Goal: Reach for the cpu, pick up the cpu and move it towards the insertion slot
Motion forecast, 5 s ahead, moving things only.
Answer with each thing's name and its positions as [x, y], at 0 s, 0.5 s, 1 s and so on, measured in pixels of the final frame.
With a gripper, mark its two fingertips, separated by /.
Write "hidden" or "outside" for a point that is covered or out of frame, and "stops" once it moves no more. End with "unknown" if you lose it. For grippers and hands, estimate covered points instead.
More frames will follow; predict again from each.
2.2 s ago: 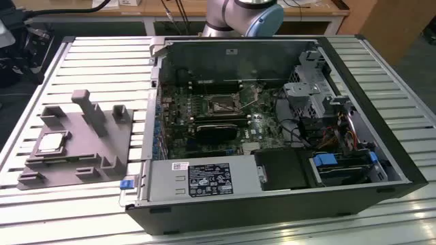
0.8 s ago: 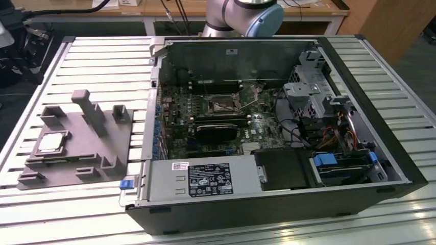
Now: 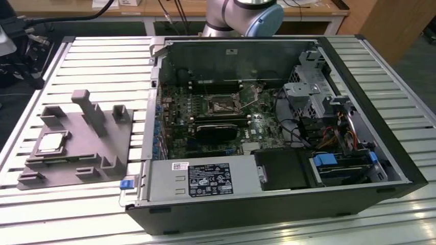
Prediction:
gripper: [46, 86]/[45, 86] [46, 88]/[45, 88] [45, 90]/[44, 90] [43, 91]/[43, 91] [41, 93]/[41, 93] [39, 95]/[39, 95] [40, 97]/[39, 97] [41, 100]/[41, 100] [42, 103]/[42, 103] [42, 107]/[42, 107] [42, 111]/[42, 111]

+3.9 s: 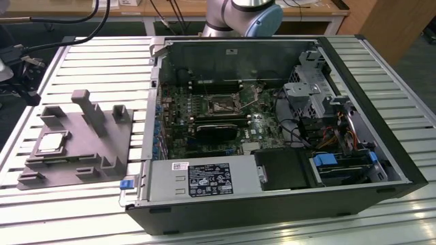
gripper: [42, 103]/[42, 103] [42, 106]/[42, 106] [42, 110]/[42, 110] [42, 113]/[42, 113] [42, 117]/[42, 117] [42, 120]/[42, 120] [43, 122]/[42, 122] [44, 124]/[43, 124] [46, 126]/[45, 127] [46, 129]/[46, 129] [47, 131]/[47, 131]

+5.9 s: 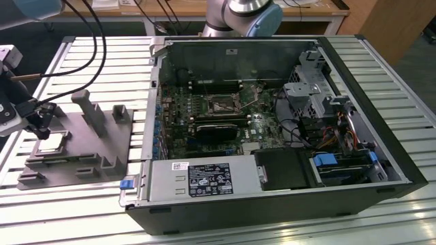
gripper: [51, 136]/[51, 136] [52, 138]/[52, 138] [52, 140]/[51, 140] [52, 141]/[52, 141] [53, 141]/[52, 141] [56, 141]/[49, 142] [61, 140]/[43, 142] [64, 139]/[39, 142] [65, 140]/[40, 143] stops

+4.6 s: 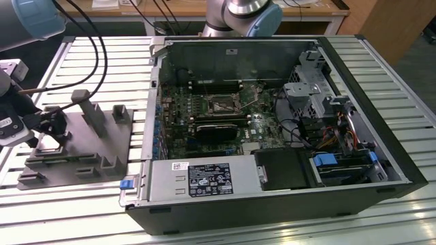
silver square CPU: [51, 142] [51, 142] [51, 142] [51, 142] [51, 142] [51, 142] [51, 142] [50, 141] [47, 139] [45, 136] [42, 134]

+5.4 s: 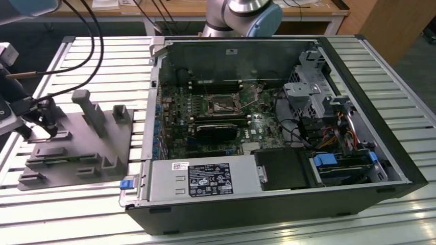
silver square CPU: [40, 132] [37, 130] [34, 127] [32, 125] [30, 122] [27, 119] [25, 117] [22, 114] [19, 111] [16, 108] [12, 104]
gripper: [59, 133]/[37, 135] [56, 130]/[34, 133] [54, 128]/[32, 130] [52, 126]/[30, 128] [50, 123]/[27, 125] [47, 120]/[24, 123] [45, 118]/[22, 120] [43, 115]/[19, 117] [40, 112]/[16, 114] [38, 109]/[13, 111] [34, 106]/[9, 108]

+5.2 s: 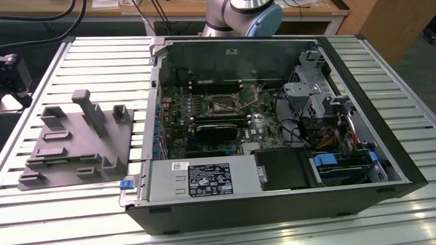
silver square CPU: [10, 103] [6, 99] [3, 96] [1, 93] [0, 89] [0, 86] hidden hidden hidden hidden [7, 79]
gripper: [33, 104]/[8, 106] [30, 101]/[4, 103] [27, 97]/[0, 99] [23, 93]/outside [20, 89]/outside [16, 85]/outside [13, 82]/outside [13, 81]/outside [15, 81]/outside [22, 81]/outside [29, 80]/[1, 83]

